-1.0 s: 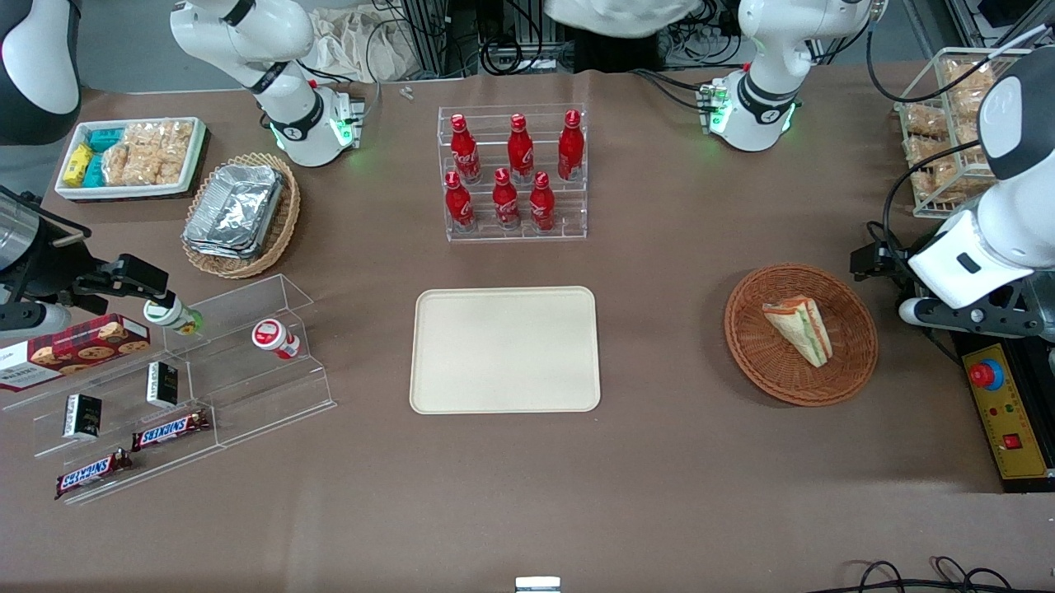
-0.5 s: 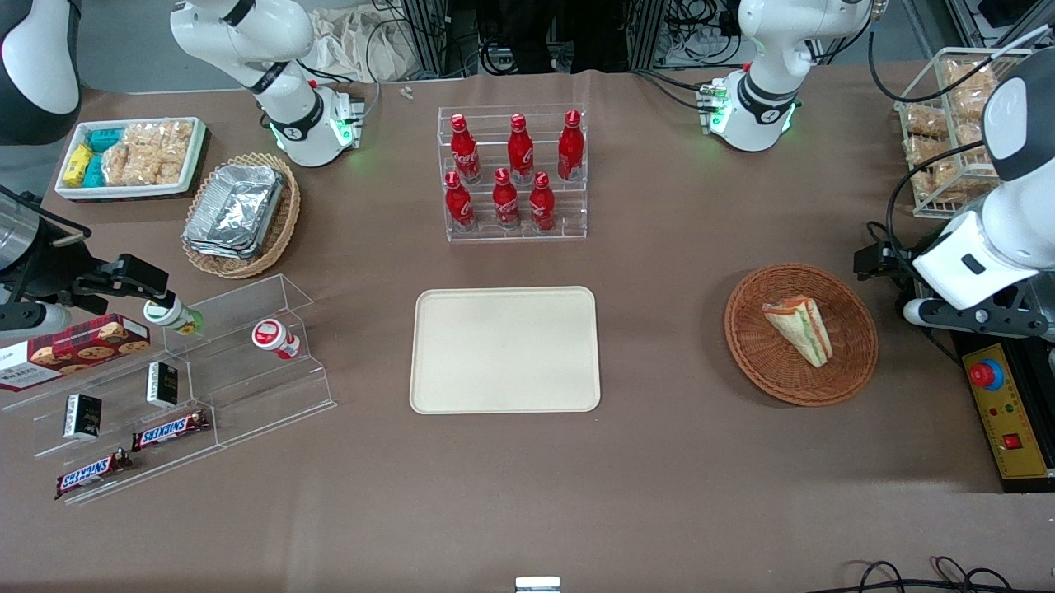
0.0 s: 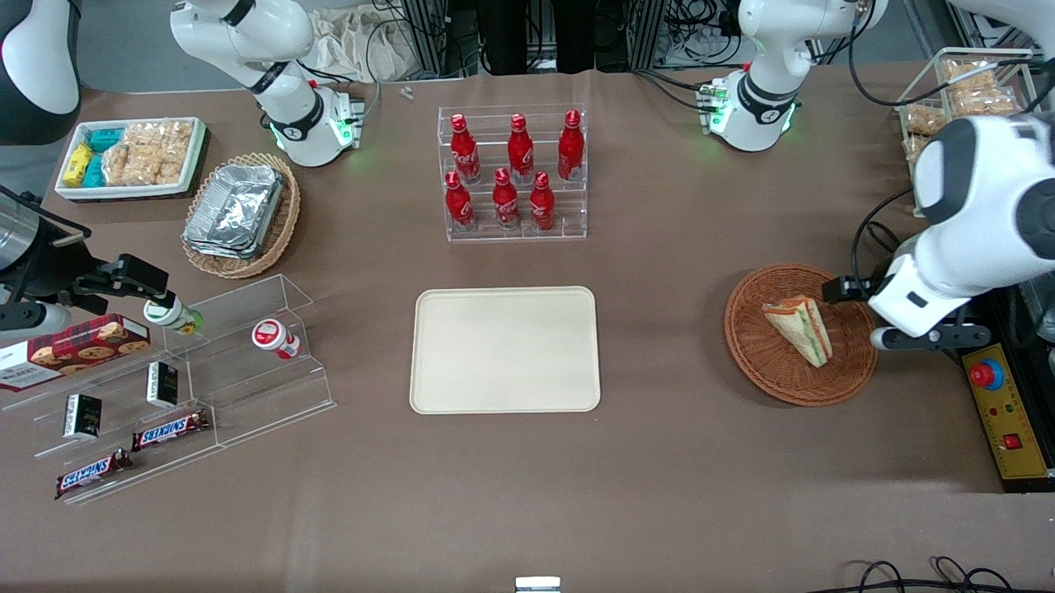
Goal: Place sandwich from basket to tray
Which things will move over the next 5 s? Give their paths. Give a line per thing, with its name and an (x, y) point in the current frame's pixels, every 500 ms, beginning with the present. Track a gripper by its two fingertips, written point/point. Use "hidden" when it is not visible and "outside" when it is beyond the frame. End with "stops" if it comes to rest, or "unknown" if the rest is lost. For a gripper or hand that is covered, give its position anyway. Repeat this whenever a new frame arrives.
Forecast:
wrapped triangular sandwich: (799, 328) (799, 328) (799, 328) (799, 328) (799, 328) (816, 332) (814, 321) (714, 319) (652, 332) (590, 345) (575, 348)
gripper: (832, 299)/(890, 296) (807, 317)/(851, 302) (795, 326)/(834, 306) (785, 329)/(820, 307) (790, 326)/(806, 316) (812, 327)/(820, 321) (822, 311)/(832, 306) (690, 307)/(701, 304) (594, 324)/(604, 325) (573, 334)/(582, 335) (559, 335)/(592, 337)

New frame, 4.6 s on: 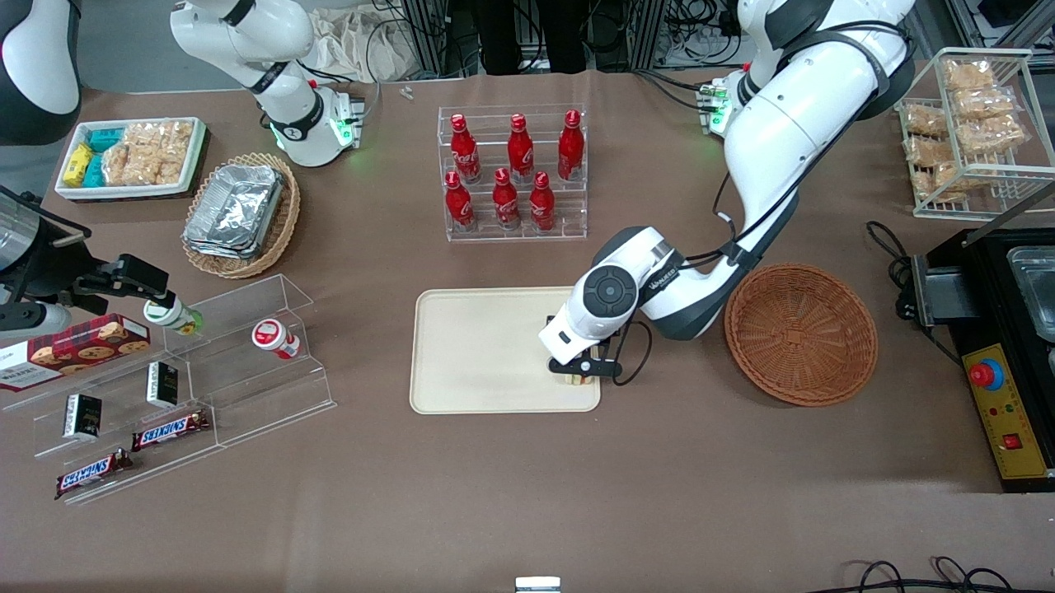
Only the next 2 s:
gripper: (572, 335)/(581, 335) (557, 336)/(596, 338) (634, 361)/(685, 353) (745, 348)/(803, 340) (837, 303)/(898, 307)

